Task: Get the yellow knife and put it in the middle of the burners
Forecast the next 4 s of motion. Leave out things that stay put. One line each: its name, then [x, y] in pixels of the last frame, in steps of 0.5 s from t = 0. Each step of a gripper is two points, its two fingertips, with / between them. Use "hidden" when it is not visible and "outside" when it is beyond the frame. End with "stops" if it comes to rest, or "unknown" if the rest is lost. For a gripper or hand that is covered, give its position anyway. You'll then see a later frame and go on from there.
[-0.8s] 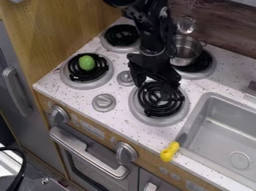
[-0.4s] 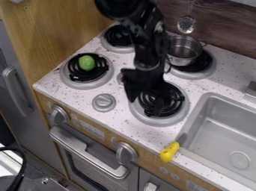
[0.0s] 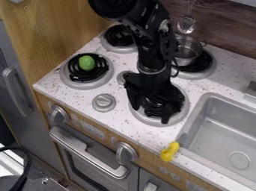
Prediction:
yellow-handled toy knife: [173, 148] [173, 148] [173, 148] [174, 148] [172, 104] [155, 67] [144, 61] [136, 61] [132, 60]
black robot gripper: [136, 110]/[164, 123] [148, 144]/[175, 158] [157, 160]/[184, 175] [164, 153]/[180, 162] [164, 107]/[176, 113] [148, 70]/[159, 75] [135, 65]/[148, 70] [126, 66]/[142, 72] [120, 67]/[139, 73]

